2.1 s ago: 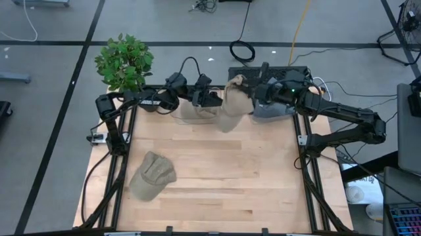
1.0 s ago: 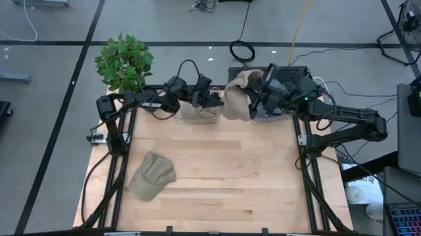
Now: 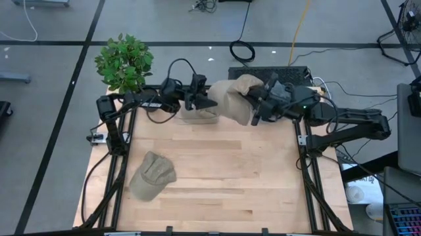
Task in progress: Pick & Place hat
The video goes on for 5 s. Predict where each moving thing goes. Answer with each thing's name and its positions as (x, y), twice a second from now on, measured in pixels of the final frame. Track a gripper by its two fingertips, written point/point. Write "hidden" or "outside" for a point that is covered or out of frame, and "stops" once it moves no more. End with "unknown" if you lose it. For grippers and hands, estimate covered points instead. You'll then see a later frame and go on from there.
beige baseball cap: (234, 98) (235, 95) (236, 94) (236, 93) (235, 92) (234, 91) (232, 88) (219, 85) (200, 95) stops
robot's left gripper: (225, 102)/(217, 106) (226, 97)/(219, 97) (225, 93)/(219, 94) (222, 95)/(221, 95) (222, 95)/(221, 95) (222, 95)/(221, 95) (217, 87)/(216, 87) (205, 81)/(205, 81) (190, 92)/(190, 92) (185, 97)/(185, 97) (190, 99)/(190, 99)
robot's right gripper: (240, 91)/(240, 90) (244, 88)/(245, 87) (245, 88)/(246, 87) (245, 88)/(246, 87) (244, 92)/(247, 85) (242, 99)/(251, 79) (247, 108)/(256, 89) (251, 115)/(259, 96) stops

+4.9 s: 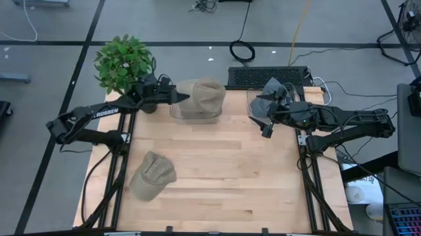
beige baseball cap: (200, 96) (195, 102) (195, 102) (200, 104) (202, 105) stops
robot's left gripper: (190, 96)/(190, 96) (186, 104)/(186, 104) (185, 105)/(186, 105) (191, 107)/(191, 107) (193, 109)/(195, 109) (189, 101)/(194, 102) (186, 99)/(191, 99) (173, 101)/(181, 102) (178, 86)/(185, 90) (189, 101)/(189, 102) (191, 105)/(191, 106)

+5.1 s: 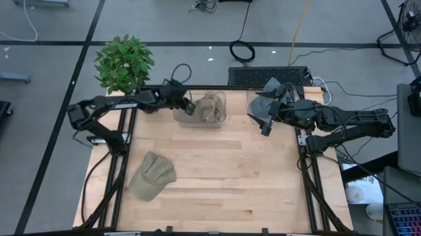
khaki baseball cap: (152, 176) (152, 176) (152, 176) (152, 176) (152, 176) (152, 176) (152, 177) (152, 177) (152, 176) (157, 173) (159, 162)
robot's left gripper: (191, 102)/(191, 102) (195, 104)/(195, 105) (196, 103)/(196, 103) (178, 140)/(178, 142) (153, 169)/(156, 171) (148, 167)/(151, 170) (144, 168)/(154, 174) (148, 171)/(157, 175) (149, 172)/(153, 175) (157, 171)/(158, 171) (161, 160)/(161, 160)

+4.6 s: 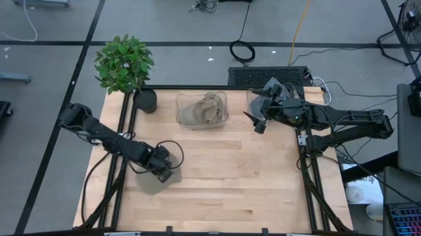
khaki baseball cap: (158, 172) (159, 159) (164, 147) (170, 135) (178, 124) (189, 115) (200, 106) (200, 106) (198, 107) stops
robot's left gripper: (159, 169)/(159, 170) (160, 157)/(160, 157) (164, 145)/(164, 145) (170, 136)/(170, 136) (173, 121)/(173, 121) (194, 108)/(194, 108) (201, 101)/(201, 101) (201, 104)/(201, 104) (193, 108)/(193, 108) (190, 101)/(191, 103) (183, 98)/(185, 103)

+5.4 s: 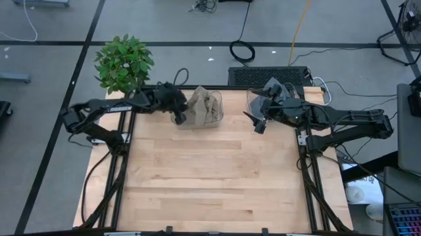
robot's left gripper: (187, 105)/(187, 107) (187, 106)/(187, 107) (181, 89)/(183, 91) (154, 100)/(154, 102) (160, 115)/(161, 117) (163, 128)/(163, 130) stops
robot's right gripper: (244, 111)/(252, 93) (244, 111)/(252, 93) (244, 111)/(252, 93) (244, 111)/(252, 93) (244, 111)/(252, 93) (244, 111)/(252, 93) (244, 111)/(252, 93) (243, 121)/(248, 103) (259, 139)/(260, 122) (272, 146)/(268, 128) (270, 143)/(267, 126)

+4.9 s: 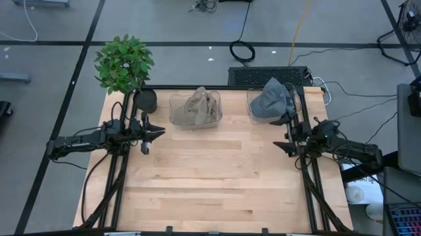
robot's right gripper: (271, 143)/(268, 125) (267, 144)/(265, 127) (263, 138)/(264, 122) stops

